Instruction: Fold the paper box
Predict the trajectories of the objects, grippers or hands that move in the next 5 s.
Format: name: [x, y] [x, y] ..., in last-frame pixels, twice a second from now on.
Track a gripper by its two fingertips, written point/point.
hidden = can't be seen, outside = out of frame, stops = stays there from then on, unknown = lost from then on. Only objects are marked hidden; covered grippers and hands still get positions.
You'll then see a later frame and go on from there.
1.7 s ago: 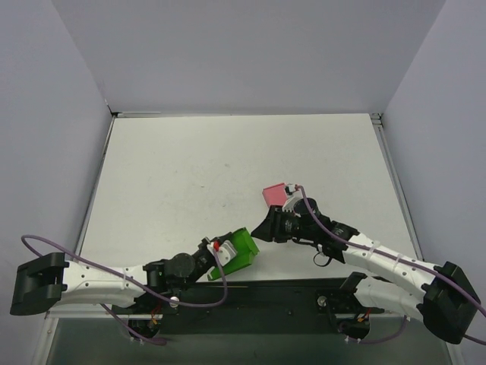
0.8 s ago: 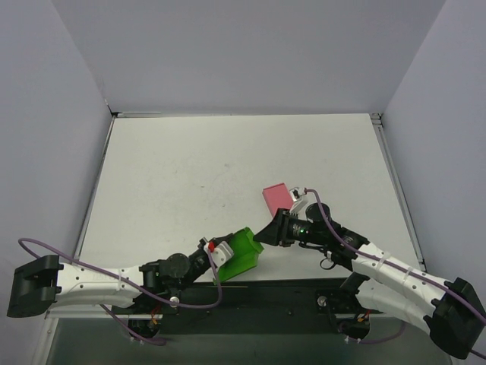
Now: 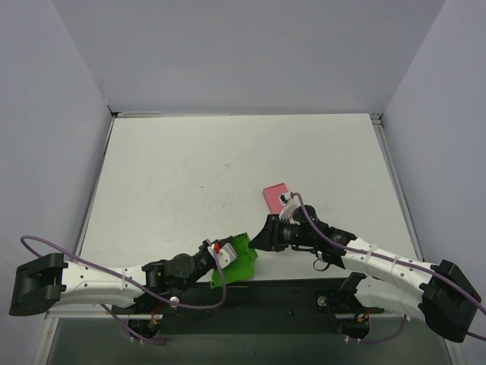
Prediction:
green paper box: [233, 261] [232, 262] [231, 265] [233, 267] [235, 267] [241, 265] [243, 262] [246, 258] [247, 250] [238, 243] [236, 249]
robot's left gripper: [232, 236]/[233, 237] [231, 237]/[231, 238] [233, 239]/[233, 240] [236, 244]/[236, 245] [238, 243]/[238, 244] [240, 242]/[241, 243] [241, 240]/[242, 241] [241, 239]/[242, 240] [245, 227]/[246, 228] [241, 224]/[241, 225] [239, 232]/[239, 233]
robot's right gripper: [249, 245]/[251, 244] [244, 249]/[248, 248] [245, 252]/[250, 250] [248, 254]/[253, 251] [249, 252]/[253, 250] [249, 247]/[259, 241] [250, 252]/[261, 246] [262, 250]/[274, 245] [275, 230]/[288, 228] [270, 232]/[277, 231] [260, 229]/[266, 228]

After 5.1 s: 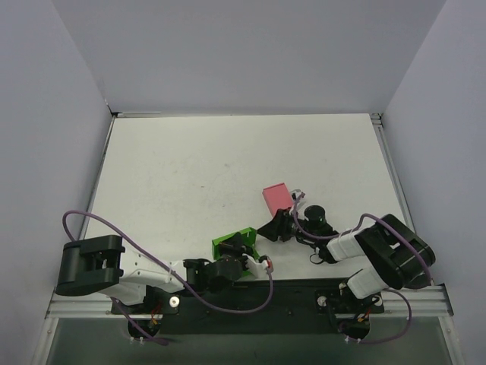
green paper box: [236, 250] [238, 251] [237, 251] [239, 251] [246, 252] [257, 252] [257, 253] [257, 253] [260, 253] [253, 249] [246, 242]
robot's left gripper: [239, 233]/[239, 234] [239, 235]/[240, 236] [239, 236]/[239, 237] [238, 236]/[238, 237] [240, 237]/[240, 237] [248, 233]/[249, 233] [248, 234]/[249, 235] [249, 232]/[250, 233] [248, 233]/[249, 234] [248, 239]/[249, 239] [232, 231]/[233, 231]
robot's right gripper: [258, 231]/[263, 229] [257, 242]/[262, 239] [253, 242]/[258, 238] [250, 240]/[253, 237] [249, 239]/[251, 237] [257, 234]/[259, 233] [260, 234]/[262, 233] [262, 232]/[264, 232] [262, 231]/[271, 228] [266, 225]/[280, 221] [277, 223]/[291, 223]

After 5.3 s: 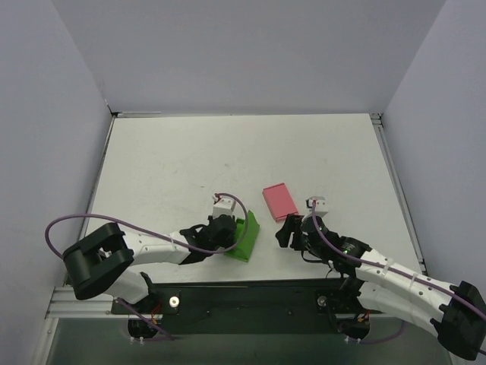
green paper box: [241, 237] [241, 237] [241, 237] [240, 241] [237, 244] [235, 243] [235, 243] [235, 243] [235, 243] [235, 243] [229, 246]
robot's left gripper: [228, 231]/[234, 232] [216, 223]/[230, 225] [202, 242]/[215, 243] [212, 245]/[224, 247] [223, 257]/[235, 261] [215, 251]/[231, 257] [201, 218]/[221, 224] [205, 215]/[223, 224] [216, 196]/[235, 200] [213, 202]/[228, 201] [215, 221]/[229, 219]
robot's right gripper: [277, 234]/[291, 235] [274, 242]/[285, 243] [263, 241]/[272, 242] [254, 237]/[262, 238] [241, 227]/[251, 227] [259, 209]/[273, 210] [263, 225]/[276, 224] [251, 251]/[265, 248] [248, 254]/[260, 252] [260, 255]/[265, 255] [252, 239]/[256, 239]

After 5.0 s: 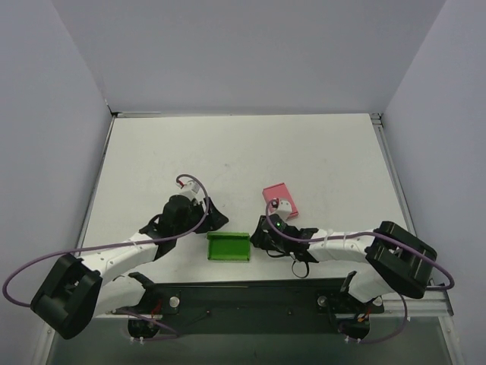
green paper box: [229, 246] [229, 246] [229, 246] [228, 245] [227, 245] [227, 245] [226, 244] [225, 243] [224, 242] stops
robot's left gripper: [214, 221]/[228, 219] [193, 211]/[208, 210] [196, 221]/[209, 224] [199, 234]/[215, 239] [198, 237]/[213, 242] [196, 234]/[213, 239] [199, 236]/[212, 240] [199, 235]/[210, 239] [200, 234]/[209, 237] [204, 230]/[210, 232] [206, 228]/[209, 229]
robot's right gripper: [252, 238]/[256, 238] [258, 233]/[271, 232] [251, 229]/[264, 226] [238, 233]/[251, 229] [237, 234]/[249, 230] [238, 235]/[254, 228] [237, 241]/[252, 232] [241, 237]/[253, 230] [240, 235]/[249, 231] [241, 233]/[245, 231] [244, 230]/[244, 230]

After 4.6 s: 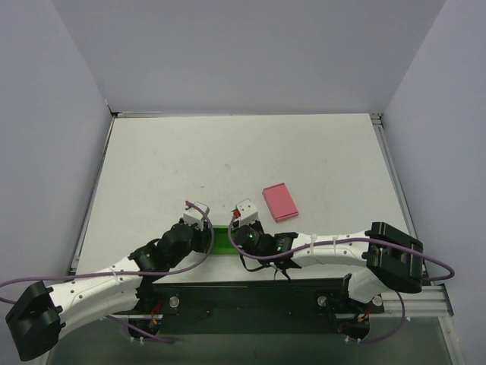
green paper box: [223, 240] [222, 238] [220, 237] [219, 237] [219, 238] [219, 239] [221, 242] [223, 243] [226, 245] [229, 247] [233, 249]
robot's left gripper: [205, 229]/[211, 231] [206, 228]/[208, 228] [207, 227]/[208, 227] [207, 229]/[208, 229] [207, 230]/[208, 231] [207, 232]/[208, 232] [208, 234]/[209, 234] [209, 234]/[210, 234] [211, 237]/[213, 237] [213, 239]/[219, 241] [212, 240]/[230, 248]
robot's right gripper: [242, 232]/[244, 231] [243, 229]/[244, 229] [243, 228]/[243, 228] [242, 229]/[242, 229] [242, 229]/[242, 229] [242, 229]/[242, 228] [243, 227]/[243, 227] [244, 227]/[244, 227] [243, 235]/[248, 234] [243, 249]/[259, 244] [245, 247]/[266, 240]

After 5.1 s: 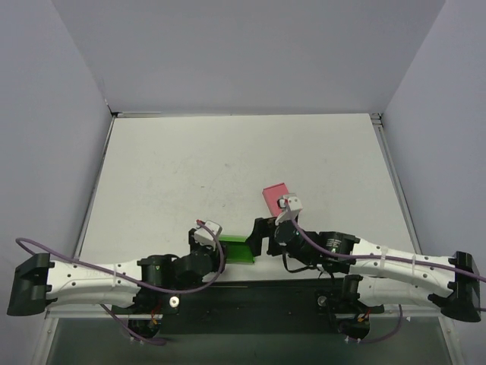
green paper box: [234, 249] [239, 253] [239, 253] [239, 253] [240, 258] [242, 264] [244, 270] [244, 270] [243, 269] [243, 261] [248, 241]
robot's left gripper: [211, 241]/[229, 249] [223, 232]/[242, 248] [201, 244]/[220, 240] [210, 247]/[224, 241] [216, 246]/[225, 242] [216, 249]/[225, 245] [211, 241]/[226, 239] [202, 229]/[220, 229] [196, 218]/[215, 221] [190, 217]/[210, 221] [188, 215]/[208, 219]
robot's right gripper: [247, 241]/[268, 236] [246, 228]/[265, 231] [244, 232]/[261, 235] [245, 235]/[258, 238] [242, 239]/[253, 242] [239, 242]/[247, 245] [240, 241]/[253, 245] [251, 243]/[265, 247] [242, 254]/[248, 258] [241, 254]/[241, 254] [251, 231]/[251, 231]

